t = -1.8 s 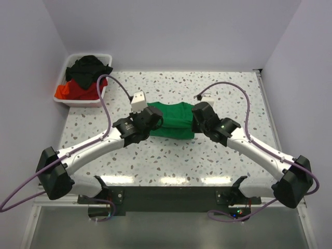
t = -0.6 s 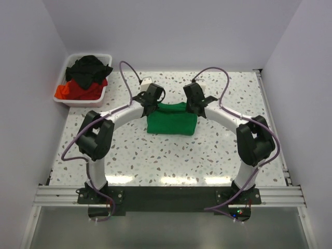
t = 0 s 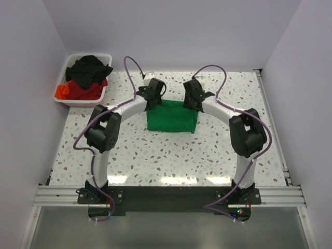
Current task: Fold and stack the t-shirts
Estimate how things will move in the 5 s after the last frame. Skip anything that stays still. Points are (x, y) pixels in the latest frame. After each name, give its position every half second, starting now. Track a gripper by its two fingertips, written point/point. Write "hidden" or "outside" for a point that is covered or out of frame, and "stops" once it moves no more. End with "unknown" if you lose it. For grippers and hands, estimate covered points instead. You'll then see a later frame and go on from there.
green t-shirt: (172, 116) (172, 116) (172, 116) (172, 117) (170, 120) (167, 121) (164, 123) (163, 124) stops
robot's left gripper: (146, 101)/(155, 99) (150, 100)/(160, 99) (159, 112)/(168, 112) (155, 123)/(163, 123) (152, 128)/(159, 128) (149, 129)/(156, 129) (141, 125)/(150, 124) (146, 117)/(155, 116) (146, 114)/(154, 113) (141, 115)/(149, 113) (142, 110)/(150, 109)
robot's right gripper: (188, 105)/(195, 106) (186, 101)/(193, 102) (183, 116)/(186, 116) (186, 127)/(188, 127) (188, 133)/(190, 133) (188, 133)/(190, 134) (192, 125)/(196, 125) (183, 112)/(188, 113) (174, 117)/(178, 117) (177, 118)/(180, 119) (177, 116)/(184, 117)

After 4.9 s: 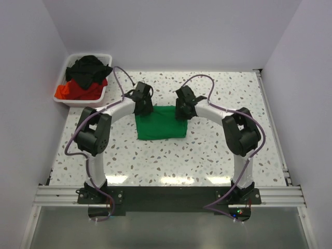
green t-shirt: (161, 123) (161, 123) (161, 123) (161, 123) (161, 123) (159, 122) (161, 122) (172, 112) (184, 100) (204, 90) (223, 84)
robot's left gripper: (142, 113)/(150, 111) (136, 107)/(145, 105) (129, 112)/(141, 109) (126, 117)/(138, 113) (121, 115)/(134, 110) (119, 114)/(131, 109) stops
robot's right gripper: (177, 118)/(182, 118) (182, 117)/(192, 118) (183, 117)/(193, 118) (182, 123)/(191, 125) (175, 120)/(183, 121) (177, 121)/(177, 121) (180, 121)/(180, 121) (187, 100)/(187, 100) (201, 88)/(201, 88) (224, 80)/(224, 80) (243, 77)/(243, 77)

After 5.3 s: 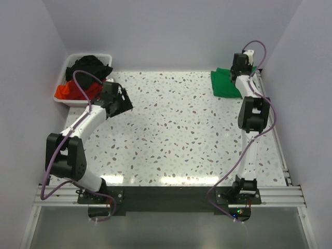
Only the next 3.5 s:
green t-shirt: (233, 83) (240, 82) (242, 84) stops
robot's left gripper: (119, 112)/(131, 107) (120, 113)/(132, 108) (121, 113)/(133, 108) (121, 113)/(133, 108) (120, 113)/(133, 108) (120, 113)/(133, 109) (120, 112)/(133, 110) (124, 112)/(137, 110)
robot's right gripper: (250, 77)/(250, 77) (257, 76)/(257, 76) (254, 76)/(260, 77) (241, 79)/(250, 80) (220, 76)/(233, 77) (209, 101)/(223, 102) (200, 116)/(215, 117) (194, 119)/(209, 119)

